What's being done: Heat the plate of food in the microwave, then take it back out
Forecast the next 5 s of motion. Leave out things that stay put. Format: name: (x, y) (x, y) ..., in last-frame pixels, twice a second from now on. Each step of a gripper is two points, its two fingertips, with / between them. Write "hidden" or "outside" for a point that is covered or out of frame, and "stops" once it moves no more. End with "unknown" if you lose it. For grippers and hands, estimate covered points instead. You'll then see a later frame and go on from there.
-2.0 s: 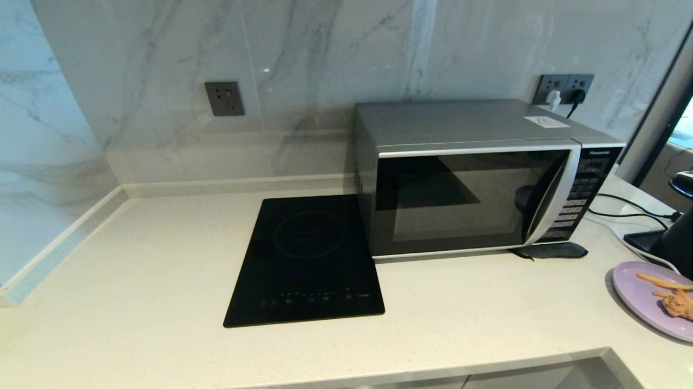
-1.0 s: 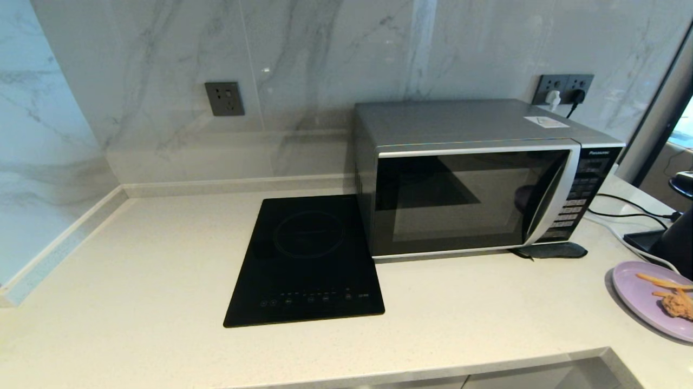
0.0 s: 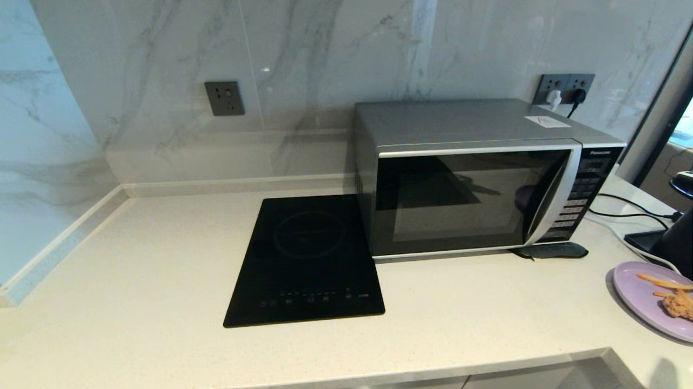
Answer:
robot's right gripper: outside outside outside outside outside (584, 230)/(659, 244) (546, 224)/(613, 235) (540, 208)/(601, 221) (538, 214)/(594, 226) (542, 212)/(595, 224) (545, 208)/(598, 220)

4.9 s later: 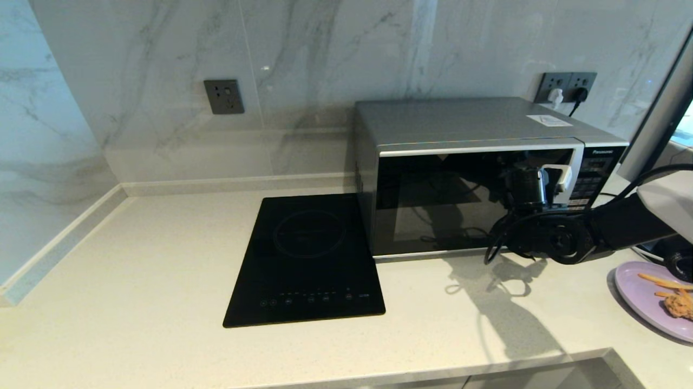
robot's right gripper: (544, 209)/(597, 220) (553, 207)/(606, 219) (562, 210)/(594, 217) (570, 212)/(579, 214) (569, 208)/(578, 210) (568, 208)/(584, 211) (557, 203)/(600, 211) (549, 186)/(609, 194) (603, 116)/(679, 118) (638, 95)/(642, 94) (589, 117)/(591, 117)

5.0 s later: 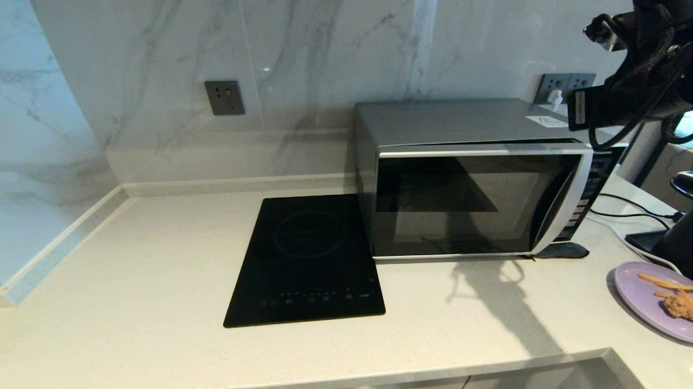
microwave door with dark glass and silver handle: (474, 203) (474, 203) (474, 203) (482, 210) (491, 219) (497, 226) (499, 229) (501, 233) (506, 252) (480, 280) (433, 288)
robot's right gripper: (589, 117)/(591, 117) (562, 119)/(564, 119) (553, 137)/(554, 137) (564, 149)/(566, 148) (589, 154)/(591, 154) (620, 150)/(621, 151) (593, 160)/(595, 160) (584, 182)/(585, 182) (590, 199)/(592, 199) (587, 222)/(589, 222) (552, 250)/(554, 250)

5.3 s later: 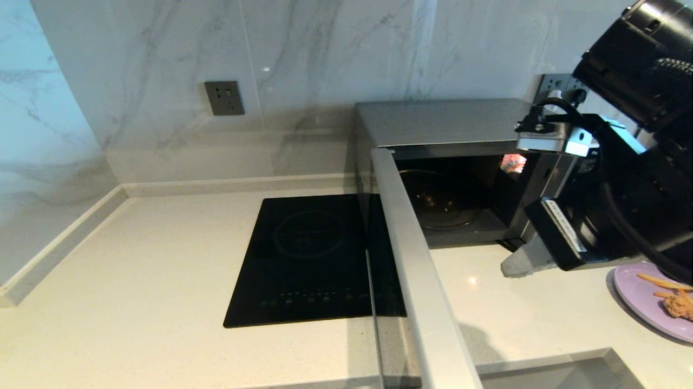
microwave door with dark glass and silver handle: (407, 291) (445, 290) (419, 291) (411, 291) stops
robot's right gripper: (512, 268)/(513, 268) (482, 283)/(484, 283) (473, 287)/(475, 287) (500, 253)/(502, 254) (602, 203)/(604, 203) outside outside outside outside outside outside

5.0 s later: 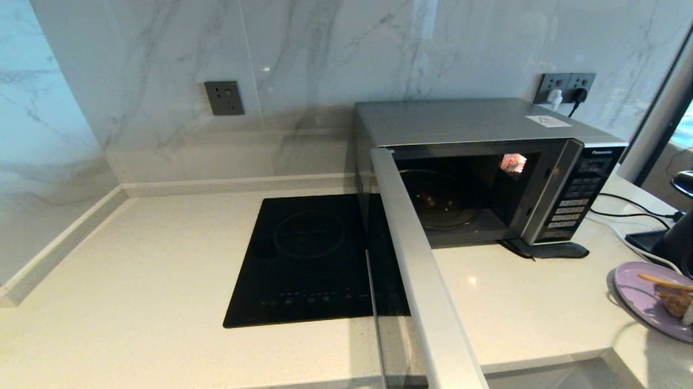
purple plate with fried chicken and fries: (671, 304) (671, 304) (671, 304) (671, 304) (669, 303) (664, 299) (659, 290) (654, 282) (617, 267) (564, 249) (511, 230)
robot's right gripper: outside outside outside outside outside outside outside outside (687, 297)/(688, 299) (623, 280)/(624, 281) (563, 251)/(565, 252)

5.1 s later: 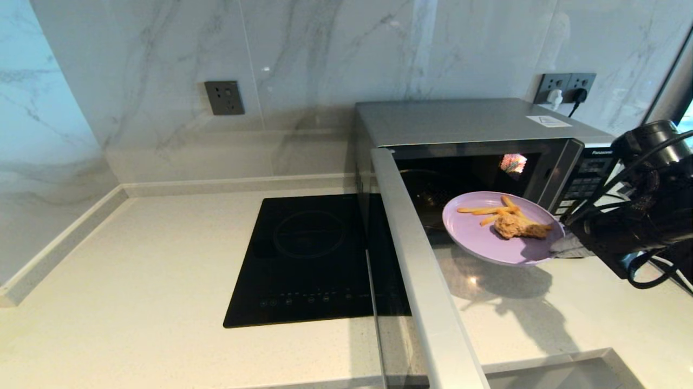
purple plate with fried chicken and fries: (504, 228) (487, 217) (470, 205) (454, 199) (443, 204) stops
robot's right gripper: (559, 248)/(560, 249) (527, 227)/(528, 228) (507, 220)/(508, 221) (491, 214)/(491, 215) (479, 223)/(480, 224) (474, 226)/(474, 226) (471, 217)/(483, 233) (486, 204)/(509, 233) (571, 267)/(624, 309) outside outside

